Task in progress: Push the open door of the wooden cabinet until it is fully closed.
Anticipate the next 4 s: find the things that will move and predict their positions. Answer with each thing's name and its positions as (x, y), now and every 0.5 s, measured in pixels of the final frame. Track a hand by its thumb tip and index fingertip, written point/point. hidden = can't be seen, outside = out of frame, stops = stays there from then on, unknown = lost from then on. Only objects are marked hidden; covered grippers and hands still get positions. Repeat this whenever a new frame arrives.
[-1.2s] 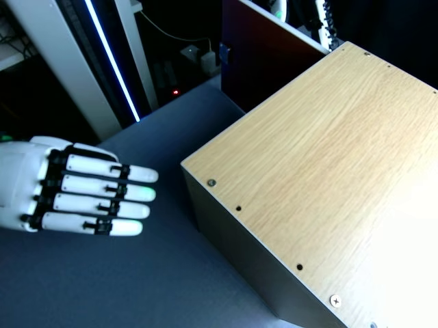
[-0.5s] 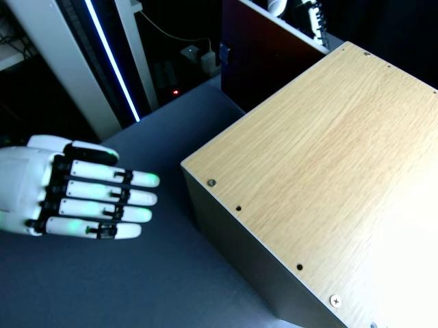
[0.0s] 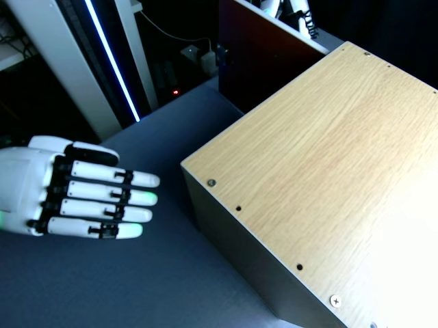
red-brown cabinet door: (266, 70) (257, 76) (250, 81) (244, 89) (238, 99) (236, 108) (235, 112) hidden hidden
right robot hand: (266, 20)/(303, 55) (258, 24)/(288, 58) (250, 26)/(279, 61) (242, 27)/(271, 64) (232, 34)/(262, 73) (229, 47)/(261, 83) (232, 58)/(263, 93) (234, 66)/(260, 101) (231, 57)/(259, 100)

